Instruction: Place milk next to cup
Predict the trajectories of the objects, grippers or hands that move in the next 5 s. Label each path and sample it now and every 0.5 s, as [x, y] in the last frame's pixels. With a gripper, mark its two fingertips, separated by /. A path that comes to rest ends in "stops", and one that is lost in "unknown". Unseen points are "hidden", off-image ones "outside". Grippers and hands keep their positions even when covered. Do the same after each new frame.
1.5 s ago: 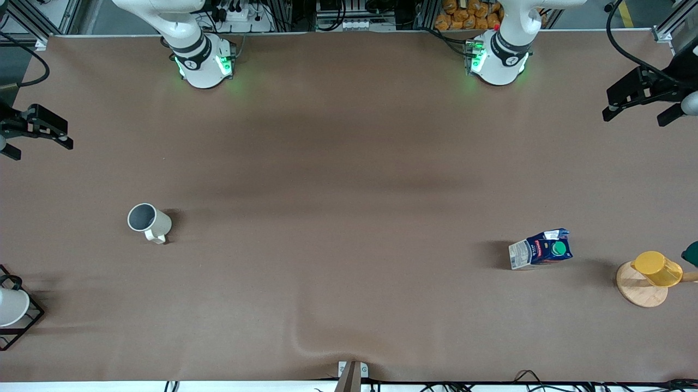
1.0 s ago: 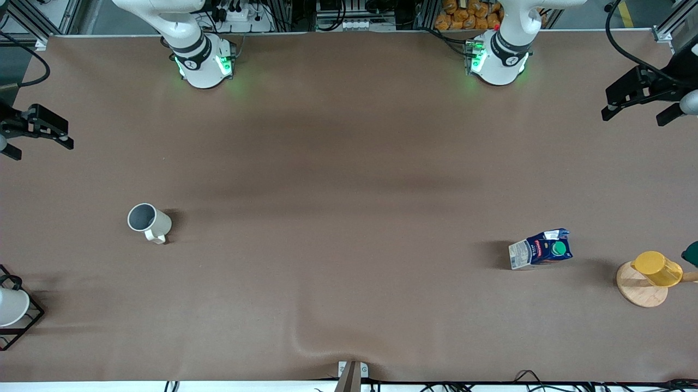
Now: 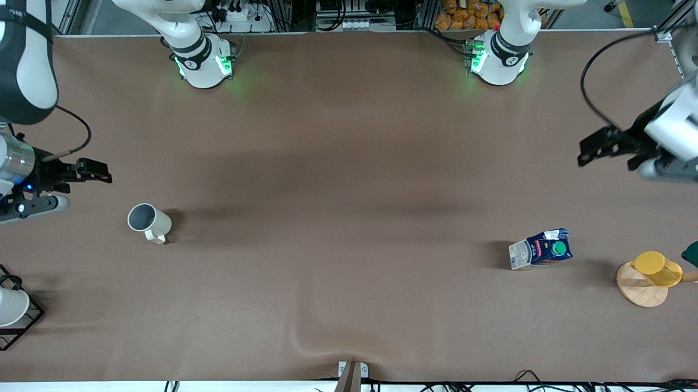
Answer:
white mug with grey interior: [149, 222] [149, 222] [149, 222] [149, 222] [149, 222] [156, 223] [182, 224] [240, 222] [303, 217] [324, 219] [345, 220]
blue milk carton with green cap: [541, 249] [541, 249] [541, 249] [541, 249] [541, 249] [541, 249] [541, 249] [541, 249] [542, 247] [534, 240] [526, 232]
robot's left gripper: [580, 164]/[625, 167] [556, 206]/[597, 206] [547, 228]/[585, 227] [540, 242]/[578, 242] [539, 244]/[576, 244] [538, 245]/[574, 245] [544, 248]/[580, 248] [536, 248]/[569, 247] [542, 248]/[558, 248] [551, 247]/[565, 247] [536, 230]/[550, 231]
robot's right gripper: [71, 189]/[109, 179] [71, 208]/[107, 202] [87, 220]/[117, 214] [107, 225]/[129, 221] [122, 223]/[138, 219] [135, 221]/[136, 221] [161, 221]/[162, 221] [224, 213]/[225, 214] [292, 206]/[293, 206] [346, 207]/[348, 207] [344, 207]/[351, 211]

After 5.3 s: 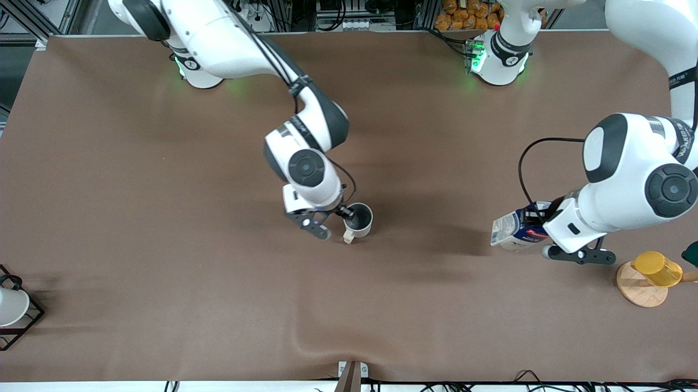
blue milk carton with green cap: [521, 228] [481, 200] [440, 173] [399, 146] [386, 155] [375, 168] [365, 180] [362, 185] stops
robot's left gripper: [525, 222]/[539, 223] [491, 208]/[505, 208] [456, 163]/[471, 164] [393, 133]/[406, 133] [366, 141]/[378, 140] [358, 158]/[370, 157] [357, 171]/[369, 170] [354, 178]/[366, 177] [355, 180]/[367, 179] [345, 181]/[371, 179] [341, 170]/[375, 167]
robot's right gripper: [325, 203]/[344, 215] [239, 216]/[271, 229] [143, 232]/[179, 235] [54, 214]/[95, 213] [39, 187]/[80, 187] [61, 181]/[99, 181] [62, 178]/[100, 177] stops

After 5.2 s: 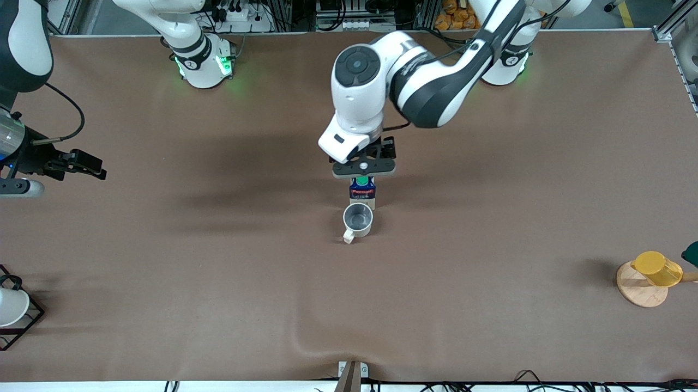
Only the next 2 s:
robot's left gripper: [345, 166]/[380, 163] [423, 206]/[462, 197] [506, 182]/[548, 177] [573, 135]/[619, 131] [595, 109]/[643, 109]

